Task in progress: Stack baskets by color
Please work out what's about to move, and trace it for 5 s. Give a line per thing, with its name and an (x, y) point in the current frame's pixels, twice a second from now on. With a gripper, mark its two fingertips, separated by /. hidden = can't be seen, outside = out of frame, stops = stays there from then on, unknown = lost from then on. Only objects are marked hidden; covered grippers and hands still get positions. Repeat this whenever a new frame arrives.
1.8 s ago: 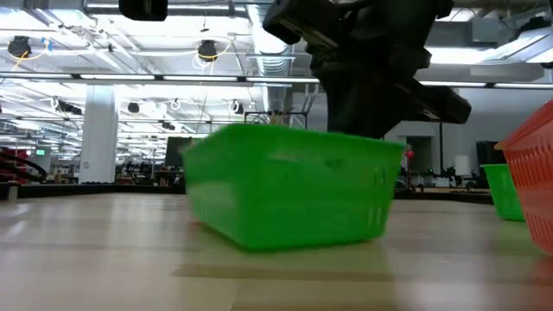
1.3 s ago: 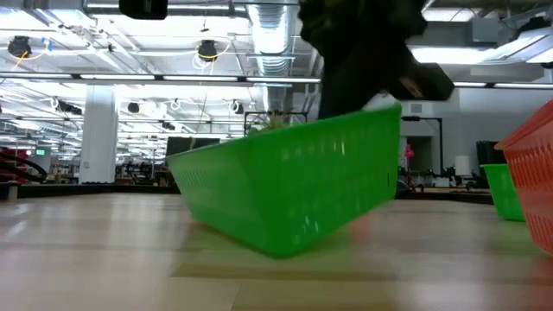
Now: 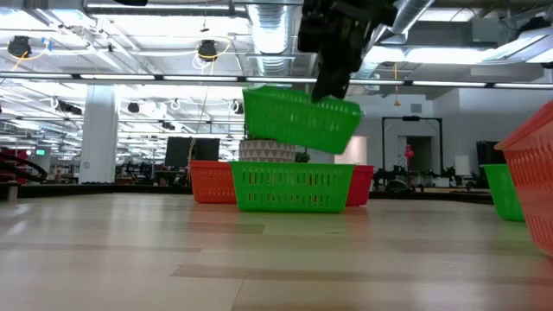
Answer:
green plastic basket: (301, 119) (299, 125) (298, 132) (297, 137) (302, 140) (298, 156) (298, 158) (297, 169) (298, 181) stops
robot's right gripper: (315, 98)/(315, 98) (312, 108)/(312, 108) (307, 106)/(307, 106) (303, 118)/(303, 118) (307, 121)/(307, 121) (305, 117)/(302, 122) (296, 100)/(293, 106) (297, 139)/(295, 143) (319, 95)/(318, 100) (449, 75)/(448, 79) outside

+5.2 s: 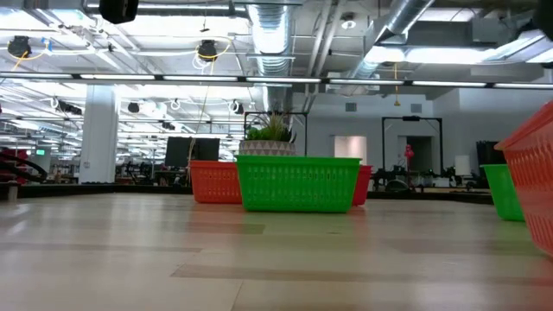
red plastic basket: hidden hidden hidden hidden hidden hidden (416, 67) (353, 97) (327, 129) (334, 140) (332, 149)
robot's right gripper: outside outside outside outside outside outside (520, 24)/(520, 24) (368, 81)/(368, 81) (341, 116)/(342, 116) (348, 126)/(348, 127) (346, 131)/(347, 132)

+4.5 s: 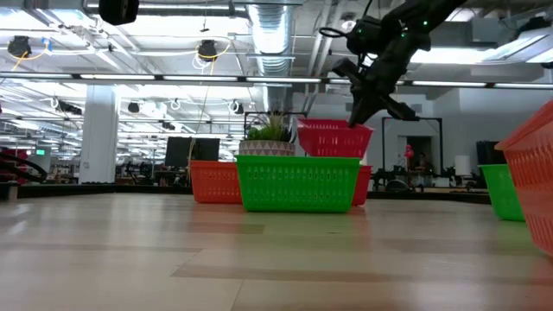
red plastic basket: (334, 140) (332, 149) (331, 157) (330, 168) (330, 175) (331, 178) stops
orange plastic basket: (550, 177) (550, 177) (550, 177) (550, 177) (550, 177) (550, 177) (550, 177) (550, 177) (550, 177) (548, 182) (526, 162)
robot's right gripper: (348, 126)/(348, 127) (346, 131)/(347, 132) (343, 142)/(344, 143) (342, 145)/(347, 148) (341, 126)/(354, 136) (421, 82)/(433, 93) (513, 64)/(527, 74) outside outside outside outside

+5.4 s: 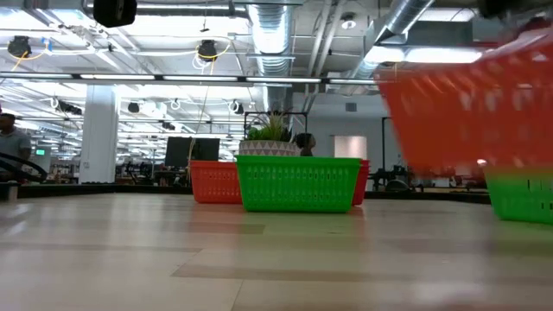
orange plastic basket: (486, 111) (357, 47) (261, 93) (239, 131) (233, 145) (234, 148) (235, 158) (234, 172) (235, 177) stops
robot's right gripper: outside (381, 49)/(381, 49) (285, 82)/(285, 82) (257, 129)/(258, 129) (251, 138)/(252, 139) (257, 143)/(259, 145) (257, 145)/(262, 149) (257, 134)/(269, 143) (299, 82)/(313, 92) (395, 26)/(408, 35) (551, 79)/outside

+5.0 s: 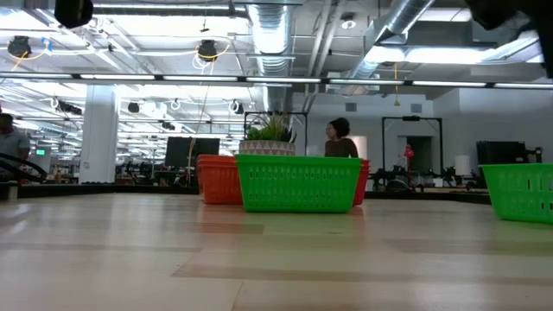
green plastic basket: (537, 194) (537, 194) (536, 191) (493, 151) (389, 66) (347, 67) (308, 81) (299, 111) (305, 130) (305, 130) (300, 129)
robot's left gripper: outside (141, 2)/(141, 2) (141, 2)/(141, 2) (141, 2)/(141, 2) (141, 2)/(141, 2) (140, 6)/(140, 6) (140, 13)/(140, 13) (139, 14)/(139, 14) stops
robot's right gripper: (551, 79)/outside outside outside outside (398, 9)/(398, 10) (367, 25)/(366, 25) (368, 89)/(367, 89) (346, 115)/(346, 115) (347, 130)/(347, 129) (349, 132)/(348, 131) (341, 130)/(339, 128)

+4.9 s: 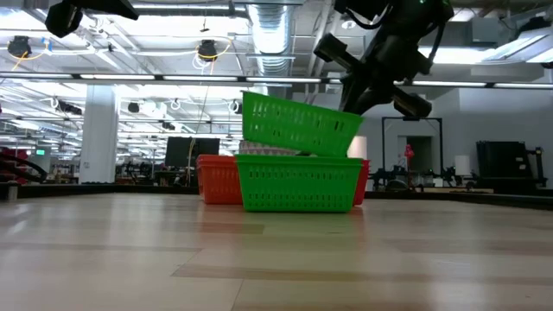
green plastic basket: (298, 181) (295, 181) (290, 181) (285, 181) stops
green plastic basket: (298, 187) (295, 187) (290, 187) (285, 187) stops
green plastic basket: (301, 124) (296, 150) (290, 165) (285, 175) stops
robot's left gripper: (139, 18)/(139, 18) (139, 18)/(139, 18) (138, 20)/(138, 20) (137, 21)/(137, 21) (140, 14)/(140, 14) outside (148, 8)/(148, 8) (131, 53)/(131, 53) (128, 91)/(128, 91) (128, 105)/(128, 105) (128, 105)/(128, 105)
robot's right gripper: (341, 130)/(339, 129) (341, 155)/(338, 153) (333, 152)/(328, 149) (330, 135)/(312, 123) outside outside (424, 13)/(423, 28) (433, 52)/(432, 66) (423, 81)/(422, 96) stops

